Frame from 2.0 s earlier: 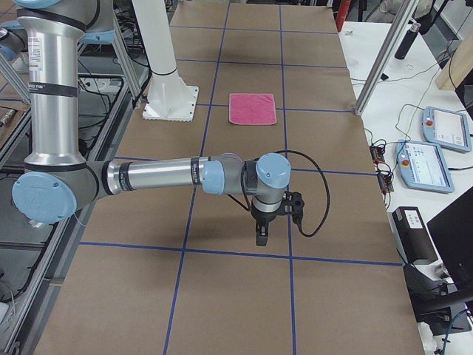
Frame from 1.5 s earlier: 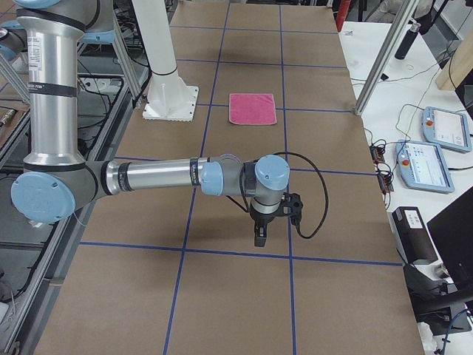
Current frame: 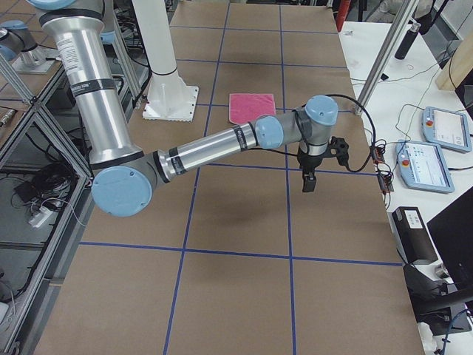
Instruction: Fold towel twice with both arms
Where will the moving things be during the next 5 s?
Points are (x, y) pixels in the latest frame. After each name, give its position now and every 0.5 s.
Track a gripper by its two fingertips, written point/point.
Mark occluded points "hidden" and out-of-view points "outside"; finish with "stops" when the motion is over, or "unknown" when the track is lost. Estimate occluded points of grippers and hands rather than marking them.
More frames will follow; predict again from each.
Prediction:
robot's left gripper: outside/(293, 2) (289, 28)/(289, 34) (272, 57)/(276, 62) (252, 70)/(256, 74) (237, 82)/(240, 87) (234, 88)/(237, 94) (234, 90)/(237, 96) stops
robot's right gripper: (302, 169)/(305, 190) (302, 143)/(307, 162) (290, 131)/(293, 149) (284, 129)/(286, 147) stops

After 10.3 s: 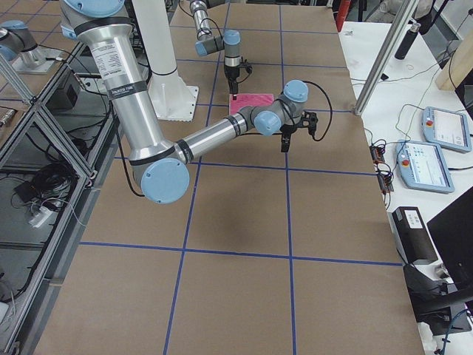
robot's right gripper: (284, 133)/(283, 150) (284, 133)/(283, 150) (284, 133)/(283, 150) (284, 133)/(283, 151) (284, 132)/(283, 149) (275, 120)/(273, 137) (255, 105)/(251, 121) (242, 106)/(237, 120) (234, 109)/(229, 122) (232, 112)/(228, 124) (231, 115)/(229, 122)

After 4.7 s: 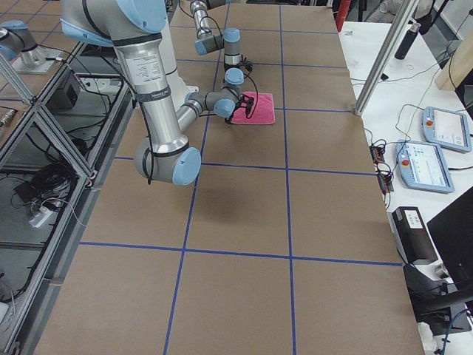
pink and grey towel: (252, 108) (253, 108) (254, 107) (257, 107) (260, 107) (262, 107) stops
robot's left gripper: (233, 97)/(233, 97) (233, 97)/(233, 97) (234, 96)/(234, 96) (243, 91)/(243, 91) (250, 89)/(251, 89) (254, 90)/(255, 90) (260, 91)/(260, 92) (262, 91)/(262, 91) (264, 92)/(264, 92) (264, 91)/(267, 92) (265, 85)/(272, 90)
robot's right gripper: (231, 114)/(228, 123) (230, 118)/(230, 119) (230, 115)/(230, 115) (239, 113)/(239, 113) (248, 111)/(248, 111) (256, 111)/(256, 111) (260, 111)/(260, 111) (263, 111)/(263, 111) (265, 112)/(264, 112) (268, 107)/(264, 116) (270, 103)/(264, 117)

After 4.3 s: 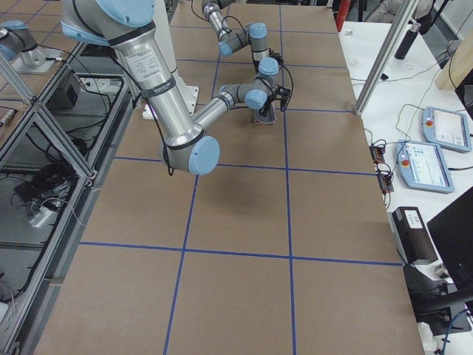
robot's left gripper: (265, 92)/(265, 92) (264, 86)/(270, 91) (265, 85)/(272, 90) (265, 92)/(272, 97) (271, 91)/(278, 96) (280, 85)/(288, 91) (288, 78)/(296, 83) stops
robot's right gripper: (266, 110)/(265, 114) (270, 103)/(264, 117) (270, 103)/(264, 117) (270, 103)/(264, 117) (270, 103)/(264, 117) (270, 103)/(264, 117) (264, 107)/(257, 120) stops

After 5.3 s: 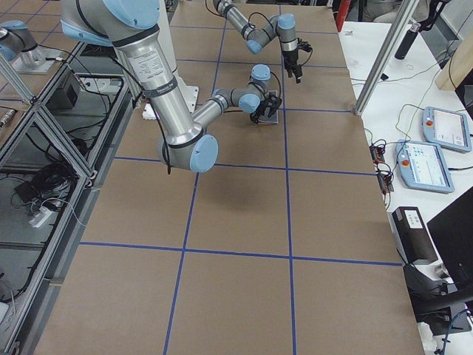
pink and grey towel: (266, 108) (265, 108) (265, 108) (252, 104) (236, 99) (234, 98) stops
robot's left gripper: (290, 75)/(298, 81) (290, 76)/(298, 81) (290, 75)/(298, 80) (290, 75)/(298, 80) (289, 75)/(296, 80) (289, 75)/(296, 80) (289, 75)/(296, 80) (286, 72)/(294, 77) (271, 71)/(279, 75) (243, 83)/(250, 88) (233, 89)/(239, 95)
robot's right gripper: (262, 113)/(255, 122) (260, 117)/(258, 121) (256, 116)/(256, 116) (243, 105)/(243, 106) (223, 91)/(223, 91) (220, 82)/(220, 83) (232, 69)/(227, 80) (252, 77)/(246, 92) (274, 99)/(269, 115) (283, 110)/(279, 127) (284, 112)/(280, 129)

